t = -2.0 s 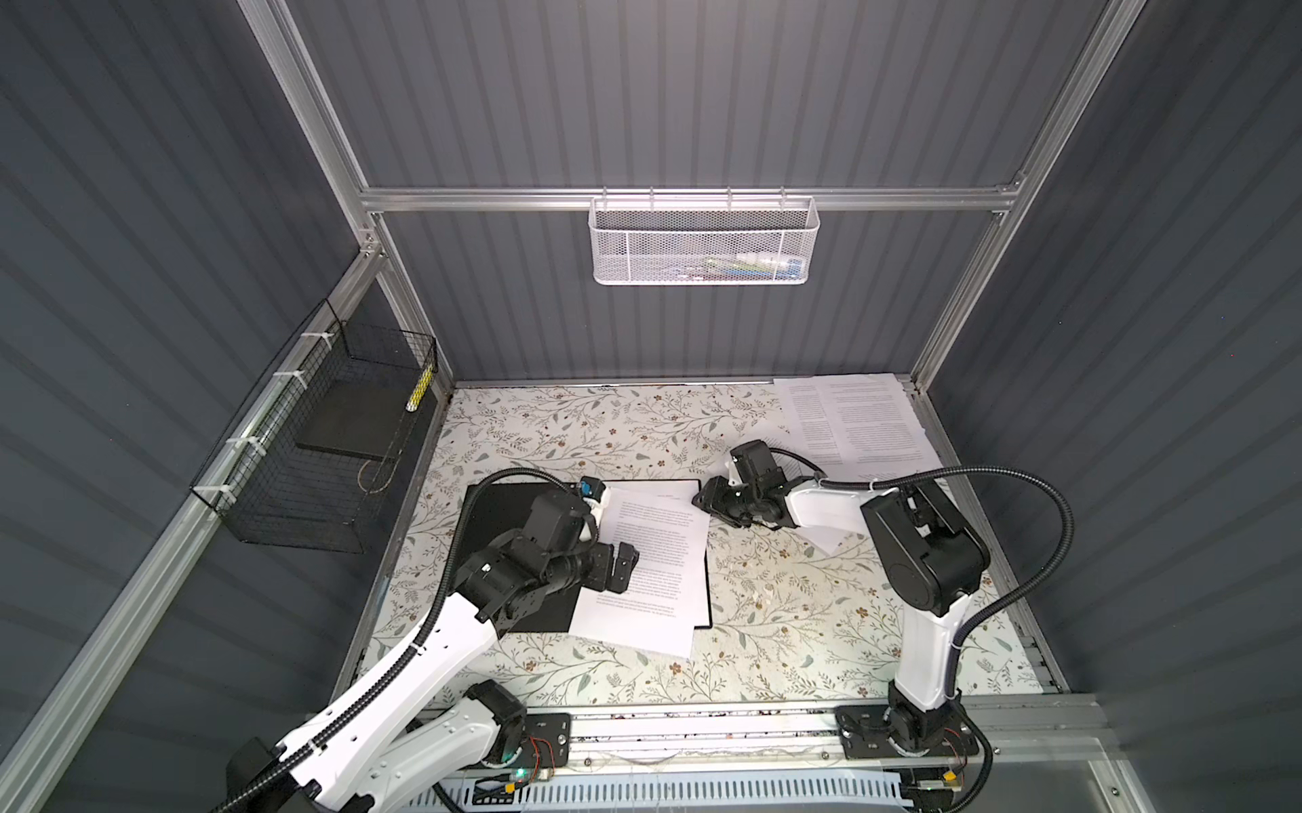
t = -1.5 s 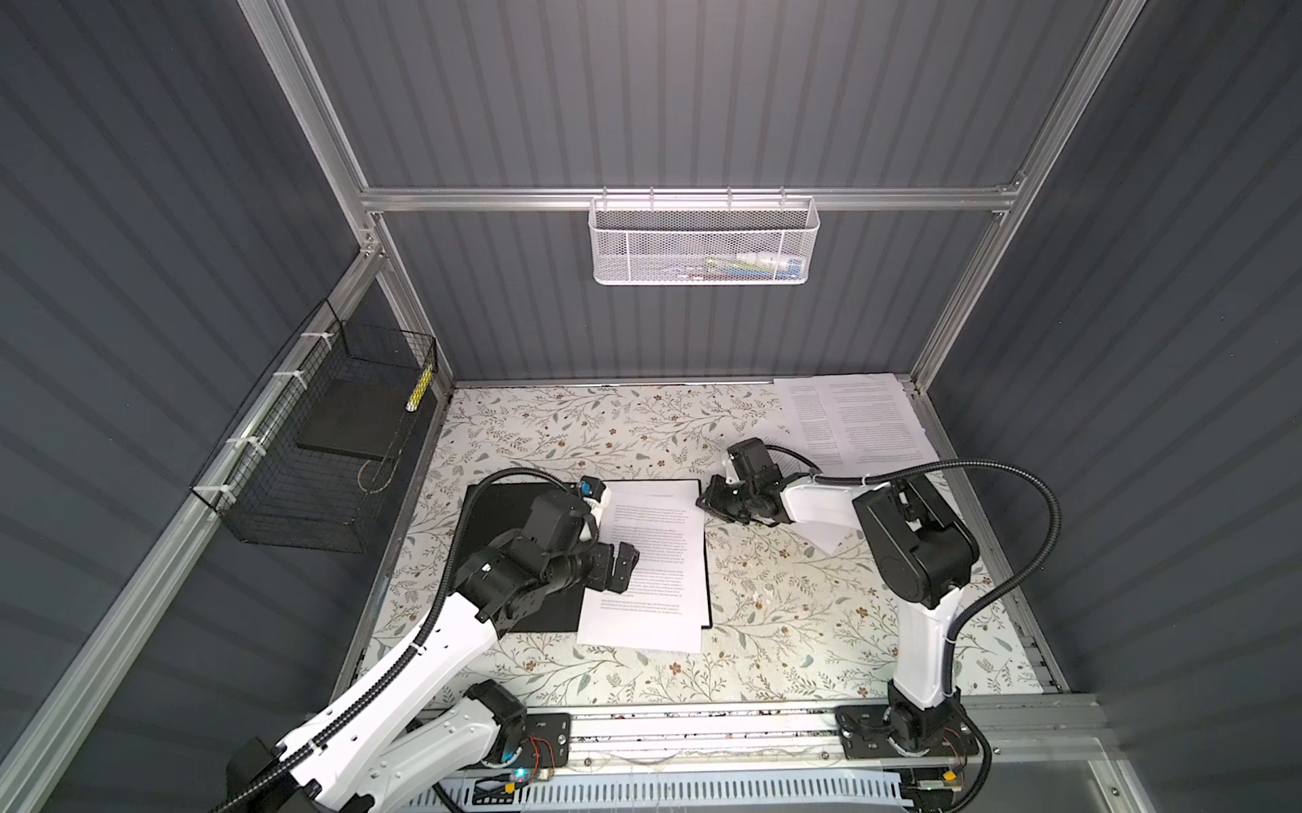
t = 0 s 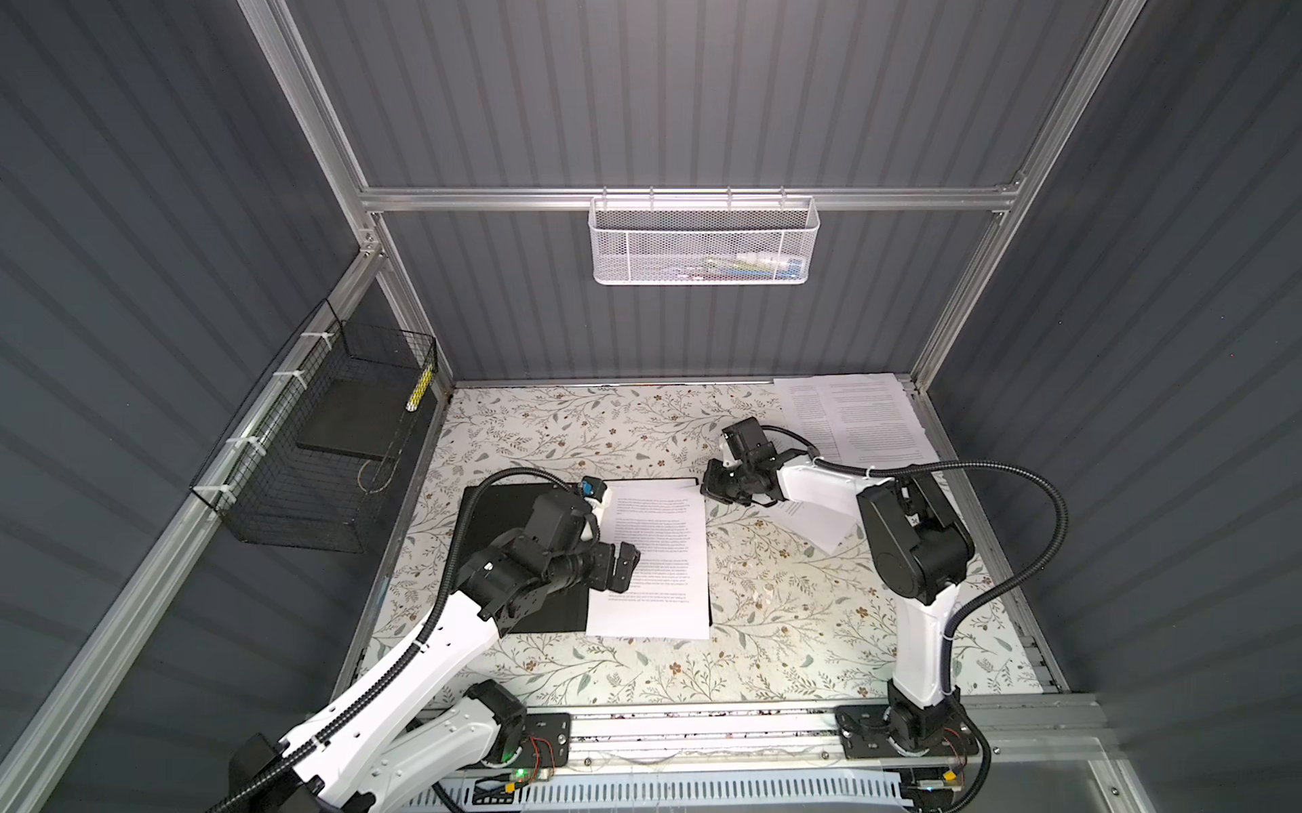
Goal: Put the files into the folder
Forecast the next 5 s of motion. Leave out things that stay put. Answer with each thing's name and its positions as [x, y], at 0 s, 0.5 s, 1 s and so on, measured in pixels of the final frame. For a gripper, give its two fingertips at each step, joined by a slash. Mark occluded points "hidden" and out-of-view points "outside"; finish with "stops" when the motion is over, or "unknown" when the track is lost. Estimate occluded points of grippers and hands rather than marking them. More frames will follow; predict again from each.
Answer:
printed paper sheet: [797, 484] [797, 484] [797, 484] [797, 484] [797, 484] [797, 484] [797, 485] [789, 507] [780, 530] stops
robot's left gripper: [587, 542]/[638, 556] [589, 540]/[639, 555] [589, 541]/[640, 555] [590, 541]/[640, 556] [590, 541]/[641, 556] [590, 541]/[641, 556] [598, 545]/[647, 560] [608, 544]/[656, 559] [647, 533]/[691, 543] [781, 577]/[825, 599] [799, 599]/[843, 622]
robot's right gripper: [701, 489]/[702, 490] [694, 479]/[695, 480] [693, 480]/[694, 481] [690, 477]/[692, 477] [687, 479]/[689, 480] [685, 474]/[712, 487] [783, 494]/[822, 520] [780, 513]/[817, 542] [760, 549]/[798, 582] [827, 502]/[862, 537] [829, 495]/[861, 529]

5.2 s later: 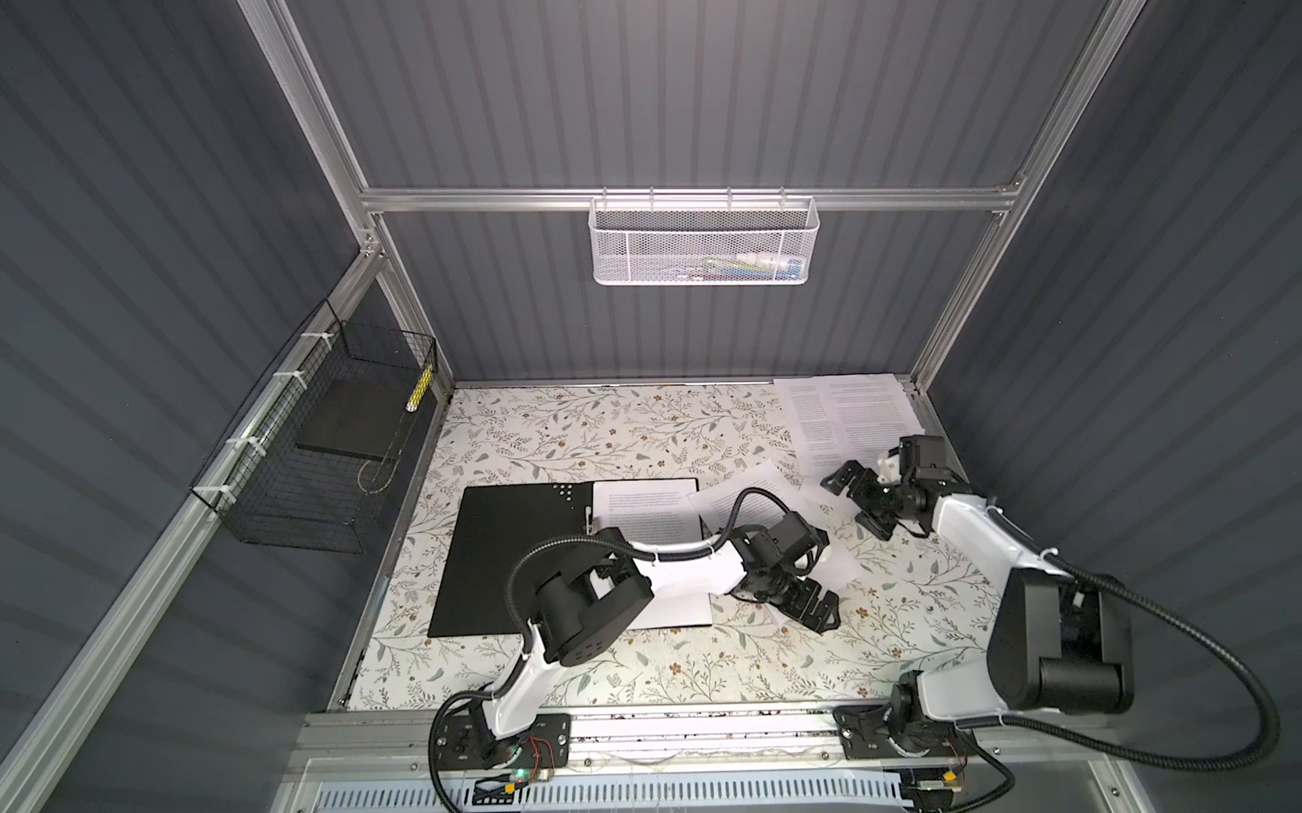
printed paper sheet: [775, 535] [769, 553] [769, 557] [769, 556] [769, 553] [767, 552] [766, 551] [766, 547] [766, 528] [702, 491] [657, 491]
robot's left gripper: [795, 604]/[838, 627] [763, 621]/[804, 649] [759, 623]/[797, 655] [758, 623]/[797, 655] [758, 623]/[796, 656] [756, 621]/[795, 653] [756, 621]/[795, 653] [749, 621]/[788, 653] [692, 514]/[742, 553] [592, 522]/[649, 553] [594, 524]/[649, 556]
robot's right gripper: [822, 483]/[854, 516] [776, 464]/[817, 481] [753, 482]/[794, 492] [744, 475]/[783, 484] [743, 490]/[778, 506] [761, 513]/[789, 538] [777, 526]/[790, 536] [790, 530]/[791, 531] [790, 502]/[792, 503] [678, 458]/[680, 458] [709, 510]/[710, 511]

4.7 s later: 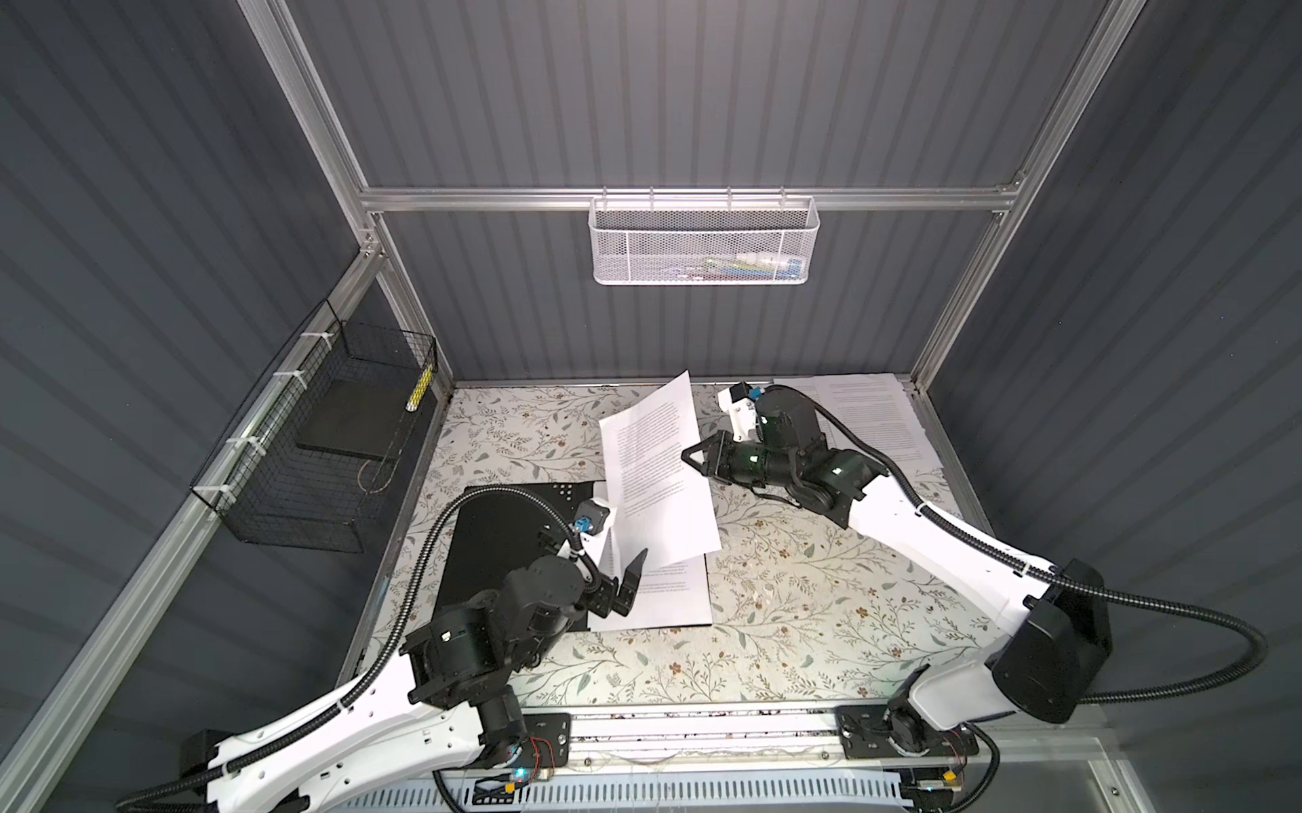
printed paper sheet: [659, 474] [656, 502] [653, 531] [651, 550] stops
robot's right gripper: [683, 455]/[684, 455] [704, 528]/[706, 528] [686, 529]/[687, 530] [677, 526]/[678, 527] [674, 528]/[675, 529] [673, 531]/[674, 531] [673, 531]/[675, 531] [678, 534]/[680, 535] [678, 535]/[680, 535] [675, 538]/[676, 538] [666, 533]/[688, 542]

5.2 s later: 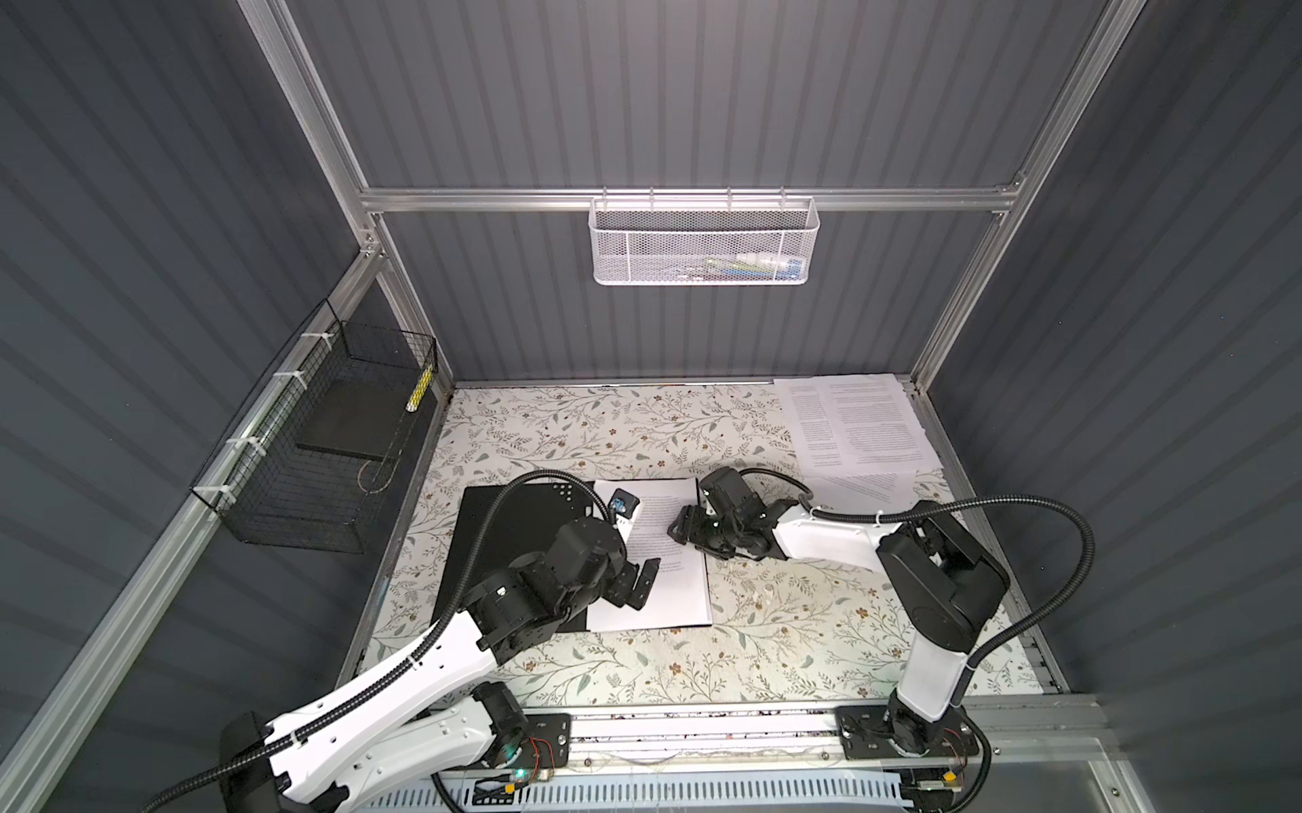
printed paper sheet: [863, 472] [863, 472] [863, 472] [863, 472] [855, 482] [837, 518] [822, 559] [821, 556] [816, 543] [817, 536] [818, 528]
printed paper sheet: [871, 423] [871, 423] [871, 423] [871, 423] [868, 428] [859, 453] [848, 484] [848, 482] [847, 475] stops
printed paper sheet: [830, 425] [830, 425] [830, 425] [830, 425] [828, 430] [817, 452] [804, 482] stops
robot's left gripper: [606, 532]/[657, 561] [606, 532]/[657, 561] [607, 533]/[658, 562] [609, 534]/[659, 563] [609, 534]/[659, 562] [611, 529]/[662, 556] [697, 546]/[741, 572] [785, 573]/[826, 603] [792, 583]/[831, 611] [791, 581]/[830, 610] [817, 556]/[856, 587]
robot's right gripper: [668, 530]/[694, 541] [668, 520]/[699, 531] [747, 489]/[787, 511] [812, 471]/[850, 499] [801, 471]/[836, 500] [767, 528]/[803, 559] [808, 521]/[839, 558] [808, 530]/[839, 567] [803, 504]/[831, 540] [803, 503]/[829, 540] [828, 515]/[855, 555]

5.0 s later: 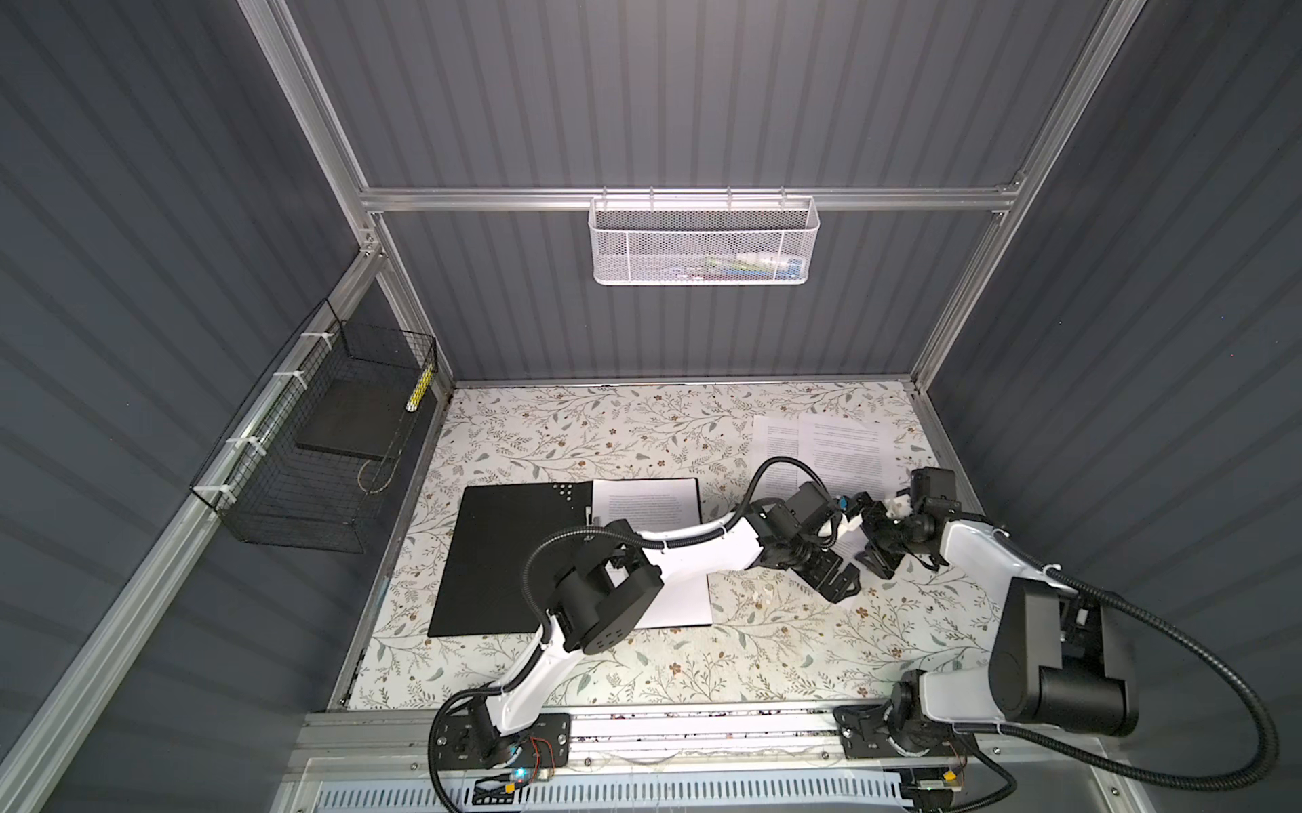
printed paper sheet: [818, 528] [817, 529] [815, 533] [813, 538] [812, 533] [802, 524] [794, 516] [789, 519] [783, 535] [778, 550] [775, 556]
printed paper sheet: [848, 470] [848, 470] [848, 470] [848, 469] [844, 467] [803, 449] [762, 430] [751, 425] stops
printed paper sheet: [802, 472] [802, 472] [802, 472] [801, 471] [800, 470] [773, 463] [747, 455] stops
robot's left gripper: [817, 556]/[856, 587] [804, 574]/[840, 604] [792, 553]/[830, 575] [785, 551]/[823, 573] [784, 551]/[821, 576] [785, 552]/[821, 577] [786, 552]/[821, 577] [781, 555]/[816, 580] [770, 576]/[804, 605] [760, 595]/[792, 625] [758, 597]/[791, 627]
robot's right gripper: [828, 515]/[855, 555] [853, 531]/[880, 575] [846, 544]/[871, 589] [845, 538]/[868, 583] [835, 523]/[857, 567] [818, 515]/[841, 553] [817, 482]/[841, 513] [827, 500]/[858, 534] [820, 454]/[852, 484] [800, 467]/[838, 490] [791, 471]/[828, 493]

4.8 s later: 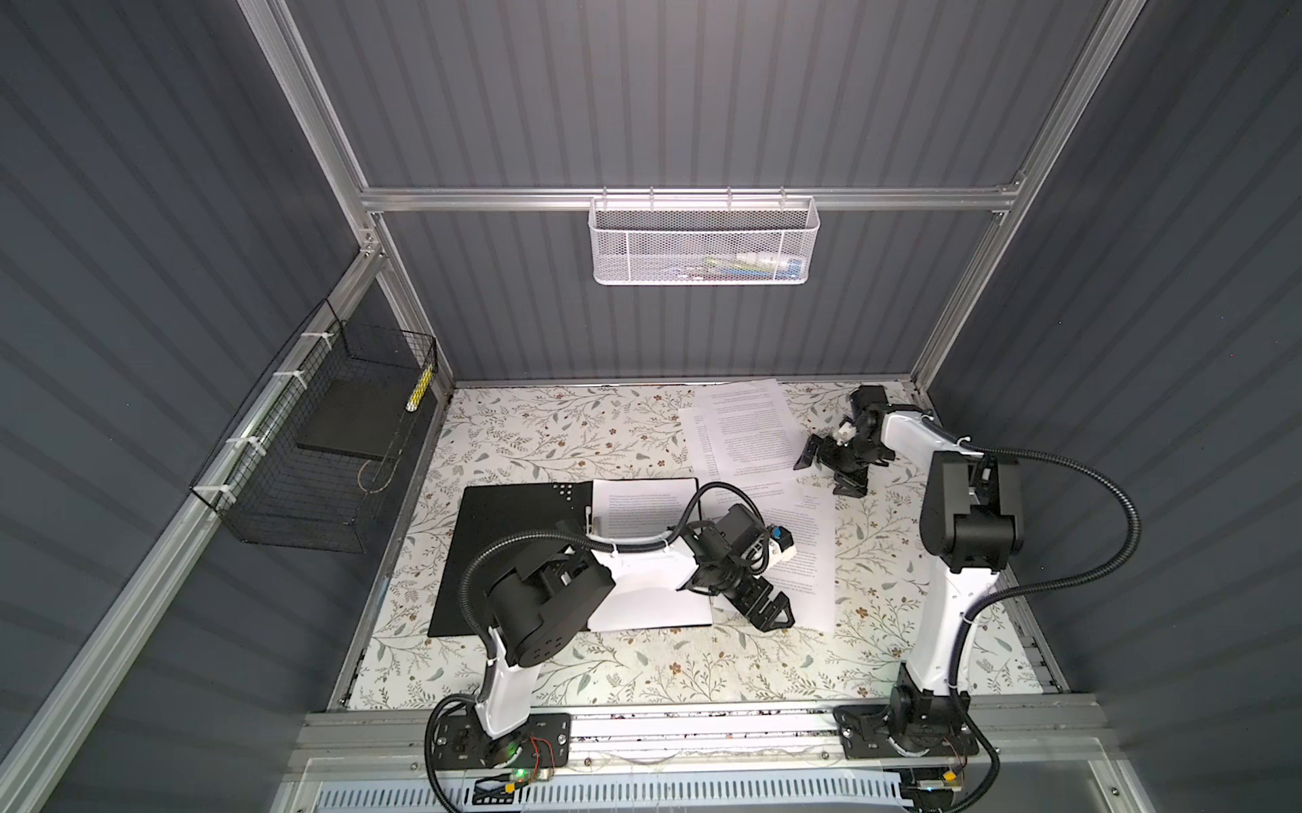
printed paper sheet: [775, 555] [775, 557] [777, 557] [777, 557] [777, 552] [776, 548] [781, 545] [790, 541] [787, 535] [733, 516] [680, 498]
robot's left gripper: [759, 596]/[791, 627] [757, 597]/[791, 628] [761, 596]/[793, 626] [760, 596]/[793, 627] [761, 595]/[793, 626] [763, 593]/[796, 622] [762, 592]/[796, 620] [762, 591]/[795, 618] [771, 537]/[807, 565] [648, 511]/[699, 543] [583, 519]/[639, 546]
robot's right gripper: [794, 468]/[831, 491] [789, 476]/[825, 498] [796, 482]/[834, 506] [799, 479]/[838, 501] [783, 488]/[822, 510] [784, 500]/[817, 528] [799, 533]/[815, 545] [812, 542]/[815, 544] [843, 534]/[845, 535] [774, 483]/[776, 484] [696, 477]/[698, 477]

